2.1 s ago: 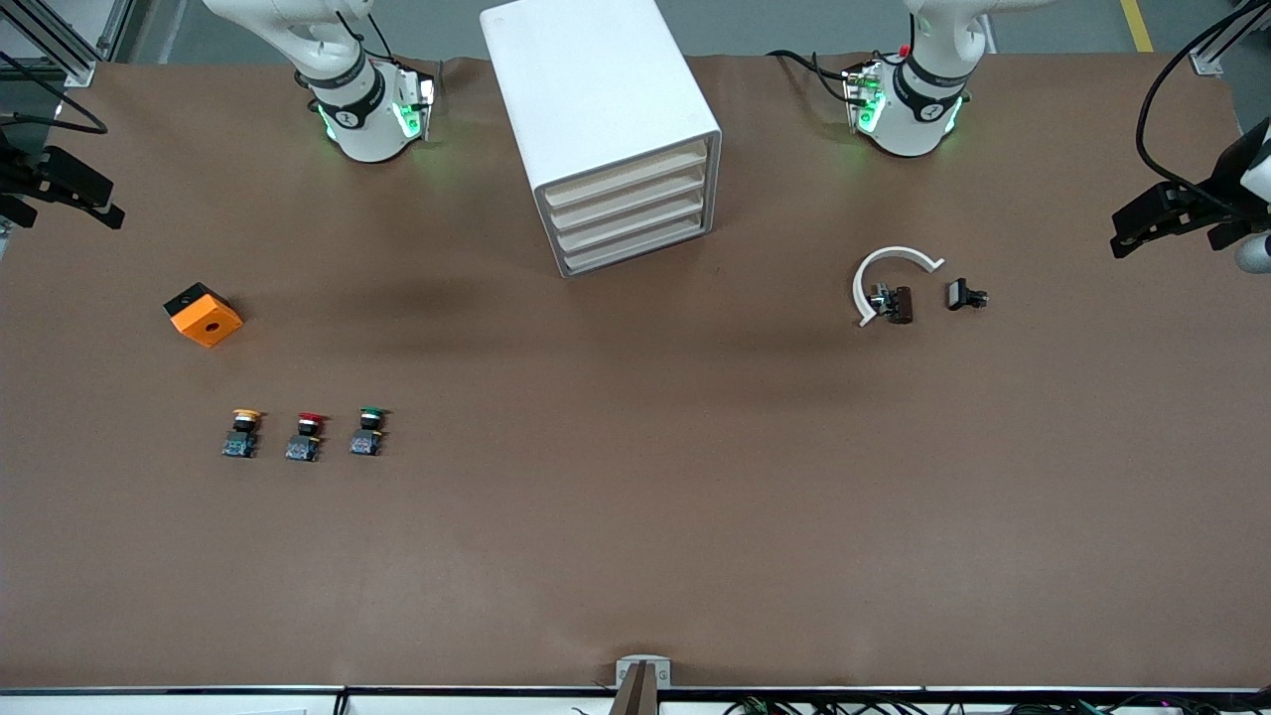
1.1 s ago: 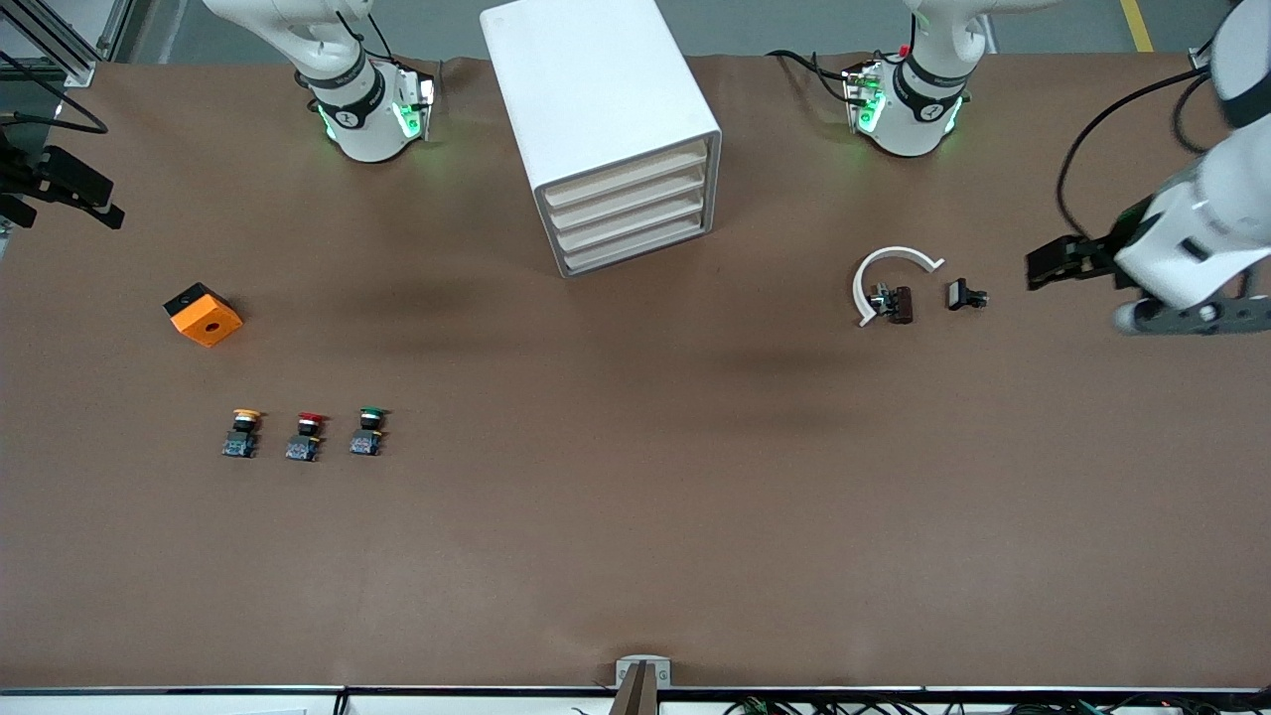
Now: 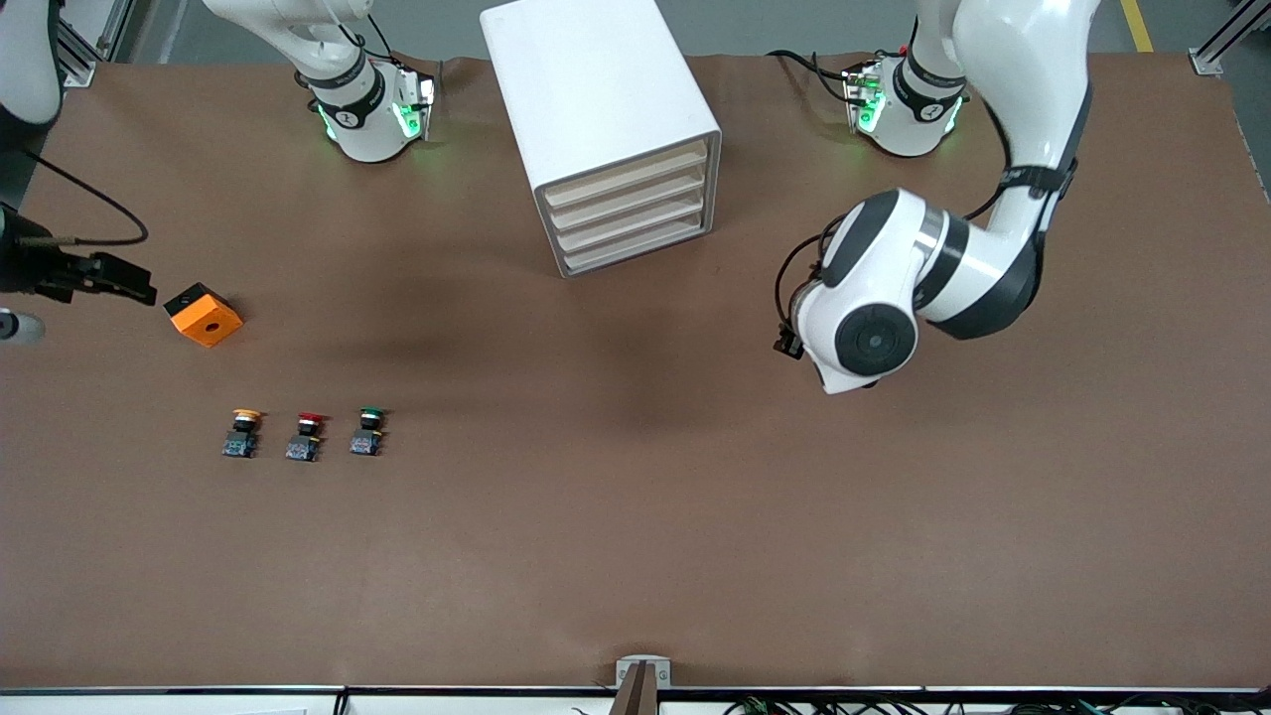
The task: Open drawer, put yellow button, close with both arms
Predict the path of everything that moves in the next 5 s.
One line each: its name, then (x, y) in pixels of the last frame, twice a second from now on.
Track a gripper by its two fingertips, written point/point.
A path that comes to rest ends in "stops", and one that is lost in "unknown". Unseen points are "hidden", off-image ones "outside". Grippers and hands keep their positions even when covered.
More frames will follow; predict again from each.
yellow push button: (242, 433) (242, 433) (242, 433) (242, 433) (242, 433) (242, 433) (243, 433) (252, 437) (297, 416) (405, 370) (509, 322)
white cabinet drawer: (604, 95) (604, 95) (604, 95) (604, 95) (604, 95) (604, 97) (611, 121) (641, 185) (651, 217) stops
robot's left gripper: (785, 324)/(812, 270) (730, 302)/(732, 247) (683, 267)/(676, 219) (663, 219)/(654, 188) (648, 190)/(640, 165) (631, 171)/(628, 162) (642, 190)/(640, 185) (671, 244)/(669, 239) (706, 297)/(700, 279) (735, 346)/(726, 295) (815, 392)/(815, 332)
robot's right gripper: (75, 297)/(152, 299) (76, 373)/(147, 379) (154, 447)/(213, 452) (201, 450)/(255, 455) (203, 438)/(254, 442) (210, 439)/(261, 442) (230, 440)/(253, 441) (243, 444)/(265, 445) (278, 424)/(300, 430) (390, 375)/(413, 387) (510, 314)/(533, 329)

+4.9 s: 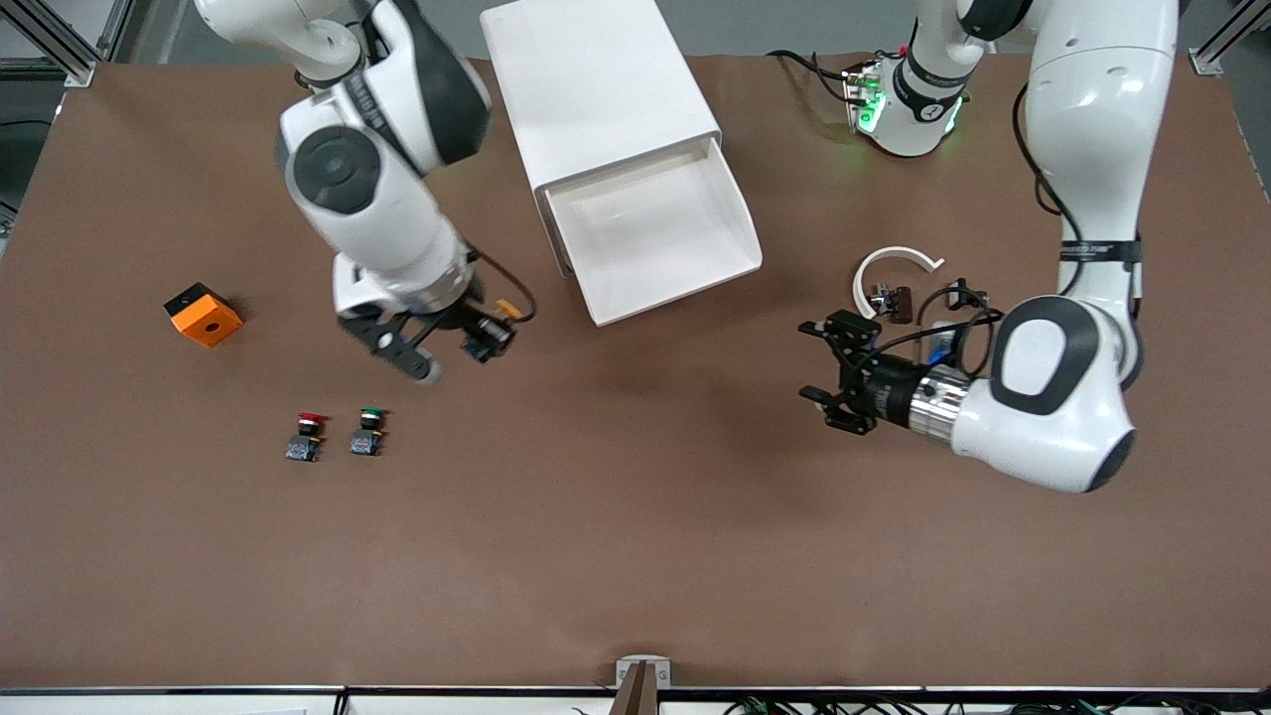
yellow push button: (493, 330) (562, 299) (632, 267) (693, 241) (694, 242) (689, 242) (687, 239) (677, 227) hidden hidden hidden
white cabinet drawer: (651, 219) (651, 219) (651, 219) (651, 219) (651, 219) (651, 219) (649, 215) (639, 199) (621, 148) (606, 103) (604, 95)
robot's left gripper: (801, 386)/(800, 328) (862, 413)/(866, 350) (889, 434)/(891, 370) (886, 457)/(900, 394) (876, 440)/(904, 384) (817, 389)/(852, 339) (748, 354)/(788, 315) (685, 305)/(732, 276) (642, 247)/(690, 223) (623, 215)/(671, 193) (613, 211)/(660, 189)
robot's right gripper: (478, 333)/(500, 347) (594, 254)/(617, 269) (651, 240)/(672, 254) (675, 243)/(695, 256) (653, 241)/(701, 273) (527, 295)/(589, 324) (342, 359)/(411, 375) (150, 379)/(222, 384) (69, 373)/(141, 379) (60, 373)/(135, 379) (45, 372)/(121, 380)

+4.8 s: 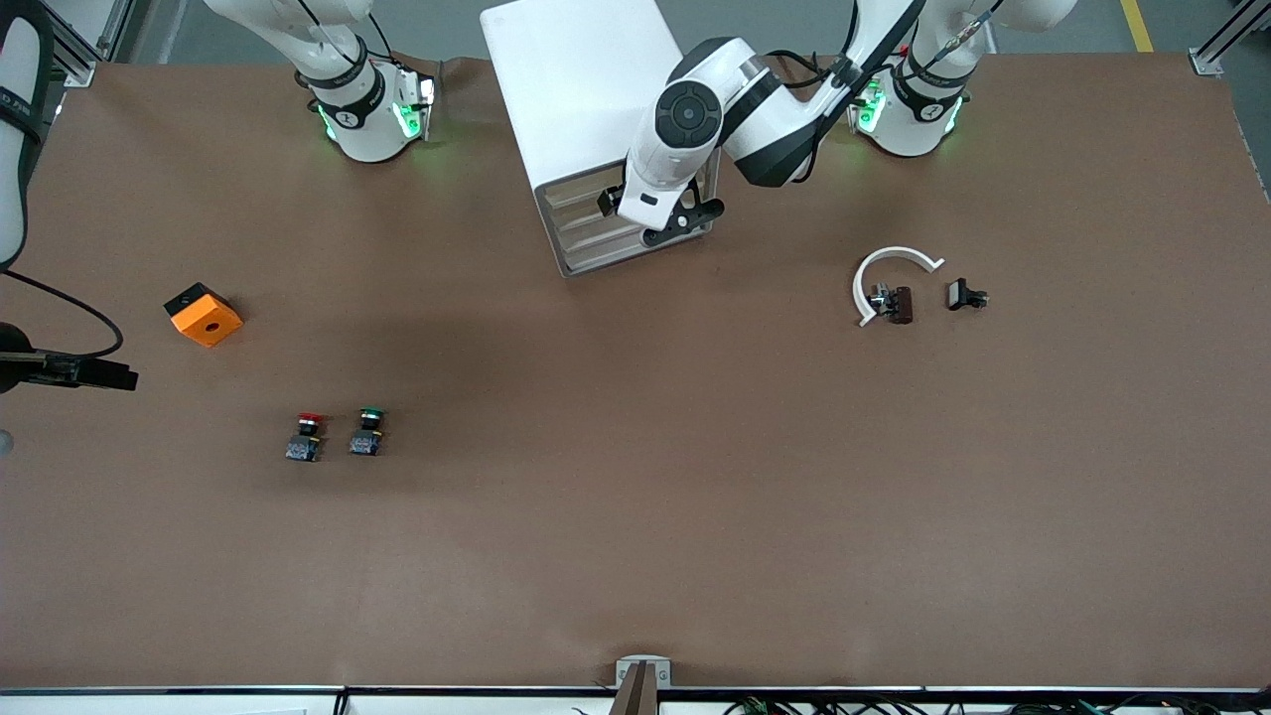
robot's left gripper: (615, 207)/(663, 185) (623, 241)/(669, 215) (715, 349)/(758, 314) (857, 414)/(903, 375) (979, 394)/(1037, 360) (1062, 349)/(1129, 319) (1120, 269)/(1207, 255) (1117, 225)/(1205, 215) (1113, 225)/(1202, 217) (1113, 227)/(1202, 219) (1099, 225)/(1188, 224)
robot's right gripper: (56, 374)/(132, 381) (10, 328)/(91, 336) (6, 280)/(87, 287) (52, 261)/(131, 263) (51, 249)/(130, 252) (49, 249)/(127, 252) (48, 249)/(126, 252) (27, 253)/(106, 258) stops

